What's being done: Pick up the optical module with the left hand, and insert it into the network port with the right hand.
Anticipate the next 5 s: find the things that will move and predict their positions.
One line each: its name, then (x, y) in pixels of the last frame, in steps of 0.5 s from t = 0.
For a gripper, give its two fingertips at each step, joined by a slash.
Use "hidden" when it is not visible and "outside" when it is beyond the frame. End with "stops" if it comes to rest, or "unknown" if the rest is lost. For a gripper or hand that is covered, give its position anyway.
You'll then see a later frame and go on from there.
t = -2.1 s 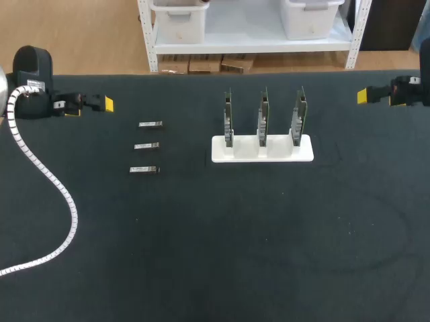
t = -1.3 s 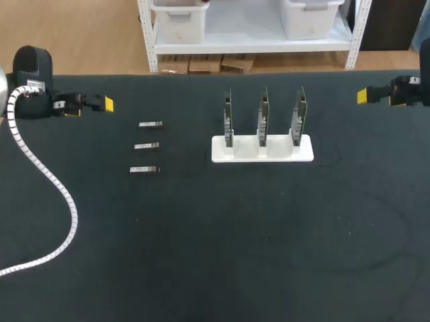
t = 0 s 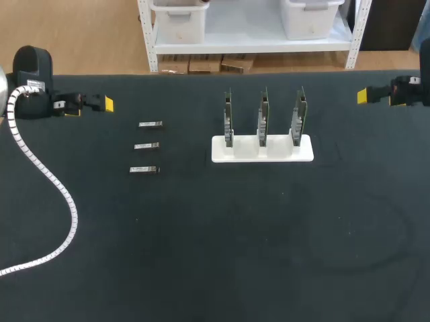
robot's left gripper: (79, 111)/(109, 108) (90, 111)/(119, 116) (100, 122)/(120, 138) (100, 127)/(118, 142) (123, 125)/(136, 149) (126, 147)/(133, 172) (127, 156)/(135, 181) (140, 147)/(139, 176) (140, 153)/(141, 182) (136, 162)/(136, 191) (138, 156)/(137, 184)

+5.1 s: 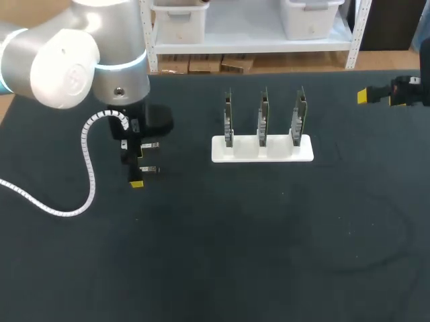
robot's left gripper: (138, 157)/(138, 184) (137, 161)/(138, 187) (134, 160)/(134, 185) (133, 157)/(134, 182) (133, 155)/(132, 180) (132, 158)/(131, 182) (138, 161)/(139, 185) (131, 156)/(132, 181) (132, 156)/(133, 181) (135, 156)/(136, 181) (134, 161)/(135, 176)

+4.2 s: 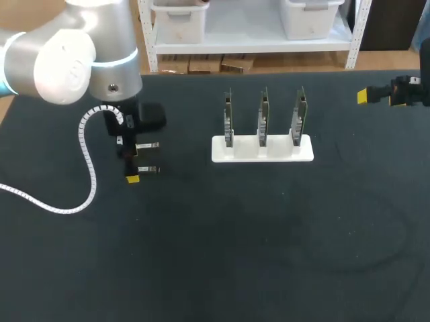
small silver optical module: (144, 170) (144, 168) (144, 167) (150, 157) (158, 143) (156, 143) (155, 142) (174, 109) (210, 81) (208, 76) (209, 76)
robot's left gripper: (133, 156)/(134, 180) (135, 157)/(136, 181) (135, 167)/(135, 175) (143, 163)/(143, 167) (149, 146)/(149, 150) (147, 145)/(146, 150) (146, 145)/(146, 150) (171, 109)/(171, 114) (209, 82)/(208, 88) stops

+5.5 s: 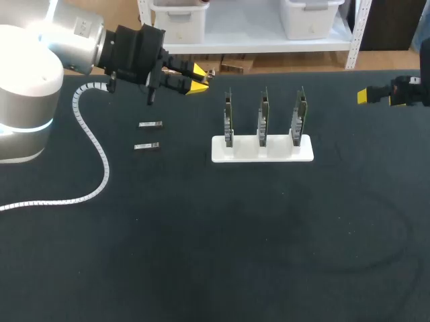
small silver optical module: (209, 76) (214, 72) (219, 67) (231, 73) (246, 80) (247, 81) (241, 78) (238, 75) (237, 74) (235, 72) (229, 75)
robot's left gripper: (207, 79)/(206, 85) (207, 79)/(206, 85) (210, 71)/(210, 78) (229, 77)/(229, 84) (246, 86)/(247, 92) (251, 88)/(251, 94) (242, 90)/(241, 95) (238, 82)/(237, 87) (239, 82)/(238, 88) (240, 82)/(239, 87) (233, 86)/(233, 90)

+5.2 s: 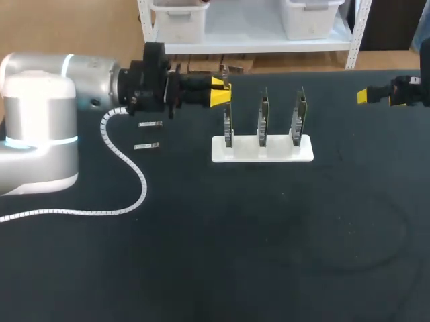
small silver optical module: (226, 77) (234, 70) (233, 72) (232, 75) (231, 77) (232, 76) (231, 73) stops
robot's left gripper: (230, 89)/(230, 94) (238, 83)/(237, 86) (238, 85)/(238, 89) (235, 89)/(235, 93) (236, 90)/(235, 94) (234, 89)/(233, 93) (232, 85)/(232, 88) (235, 82)/(235, 86) stops
robot's right gripper: (361, 100)/(390, 102) (361, 100)/(390, 102) (361, 100)/(390, 102) (361, 100)/(390, 102) (361, 100)/(390, 102) (361, 100)/(390, 102) (361, 100)/(390, 102) (361, 100)/(390, 102) (360, 98)/(390, 100) (327, 89)/(352, 78) (298, 84)/(316, 56)

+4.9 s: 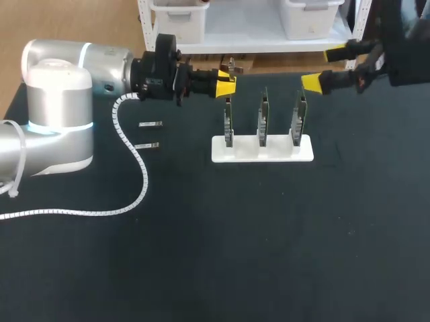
robot's right gripper: (306, 81)/(326, 57) (266, 81)/(278, 49) (265, 80)/(271, 51) (249, 90)/(245, 55) (244, 69)/(239, 36) (241, 73)/(235, 47) (243, 83)/(239, 58) (232, 88)/(230, 59) (234, 79)/(232, 51) (231, 81)/(229, 53) (228, 82)/(227, 55)

